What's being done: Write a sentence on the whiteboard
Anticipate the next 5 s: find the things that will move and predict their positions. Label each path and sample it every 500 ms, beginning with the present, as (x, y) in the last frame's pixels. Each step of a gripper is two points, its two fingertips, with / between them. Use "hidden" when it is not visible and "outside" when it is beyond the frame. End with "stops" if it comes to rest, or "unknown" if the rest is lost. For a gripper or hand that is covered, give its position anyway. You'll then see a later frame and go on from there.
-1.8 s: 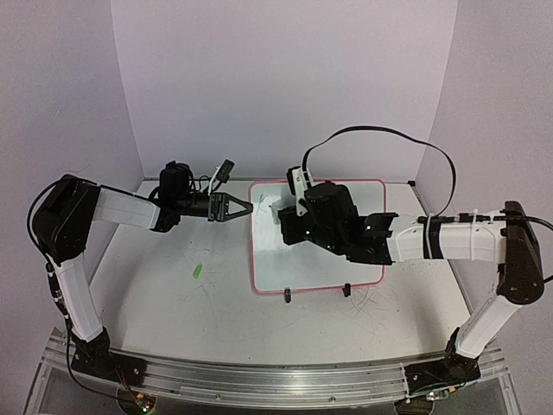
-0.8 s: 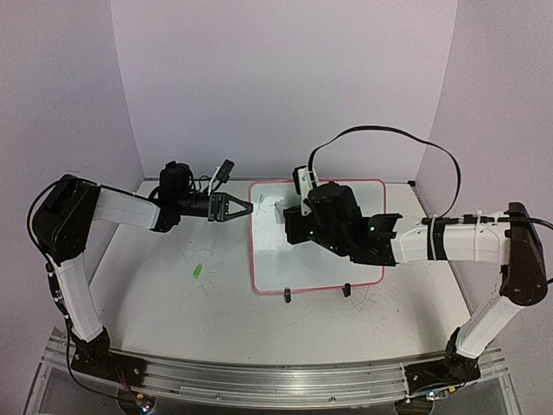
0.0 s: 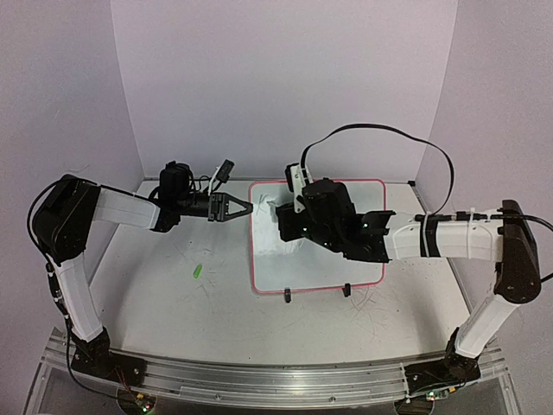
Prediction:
marker pen: (284, 211) (284, 215) (286, 218) (289, 220) (297, 219) (298, 214) (296, 213) (294, 215) (295, 216) (300, 214) (301, 213)
robot's right gripper: (279, 210)/(282, 210) (280, 214)/(282, 214) (281, 217)/(284, 217) (285, 219)/(287, 219) (295, 214)/(298, 213) (292, 213)/(294, 212) (291, 212)/(293, 212) (292, 213)/(294, 212) (290, 215)/(292, 215) (297, 213)/(299, 213) (298, 213)/(300, 212)

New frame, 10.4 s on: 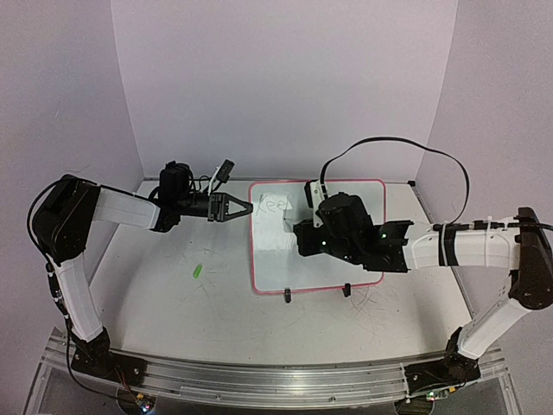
marker pen: (302, 228) (302, 229) (303, 218) (305, 212) (306, 211) (308, 210) (311, 214) (306, 217) (303, 217) (314, 209) (319, 208)
robot's right gripper: (297, 228)/(299, 228) (296, 230)/(299, 229) (299, 215)/(301, 215) (300, 211)/(302, 211) (301, 210)/(304, 210) (304, 211)/(306, 210) (306, 214)/(308, 214) (301, 219)/(303, 219) (297, 217)/(299, 217) (314, 201)/(316, 200) (315, 206)/(317, 205)

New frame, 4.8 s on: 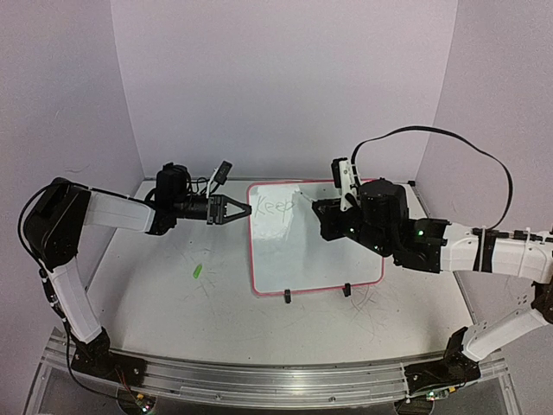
marker pen: (319, 206) (318, 211) (327, 209) (323, 210) (319, 211) (320, 211) (320, 212) (320, 218) (320, 218) (320, 216) (322, 213)
robot's right gripper: (315, 205)/(317, 205) (313, 212)/(315, 212) (321, 210)/(324, 210) (318, 209)/(320, 209) (314, 211)/(316, 210) (315, 210)/(317, 210) (315, 212)/(317, 212) (315, 219)/(317, 219) (314, 221)/(316, 221) (314, 220)/(316, 219) (317, 213)/(319, 213)

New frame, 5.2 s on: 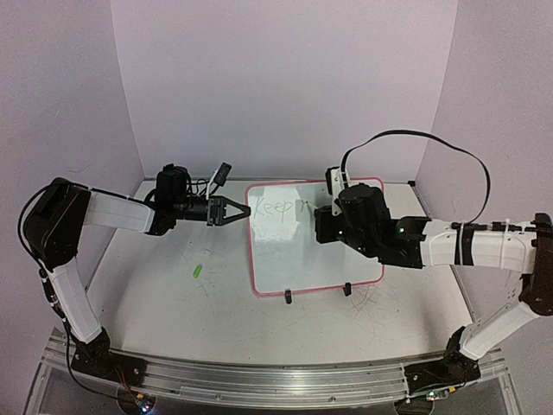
marker pen: (323, 212) (325, 219) (325, 220) (325, 219) (327, 211) (330, 211) (330, 217) (334, 214) stops
robot's right gripper: (318, 212)/(320, 212) (320, 220)/(322, 220) (320, 222)/(322, 221) (319, 219)/(321, 219) (322, 211)/(324, 211) (324, 211)/(326, 211) (324, 220)/(326, 220) (328, 215)/(330, 214) (330, 212)/(332, 212) (328, 211)/(330, 211) (329, 216)/(331, 216)

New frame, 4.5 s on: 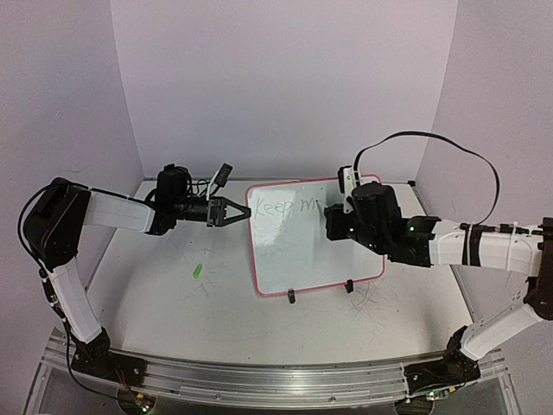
marker pen: (333, 210) (335, 214) (337, 215) (337, 209) (336, 208) (345, 206) (340, 210) (340, 210) (340, 205) (341, 208) (343, 214)

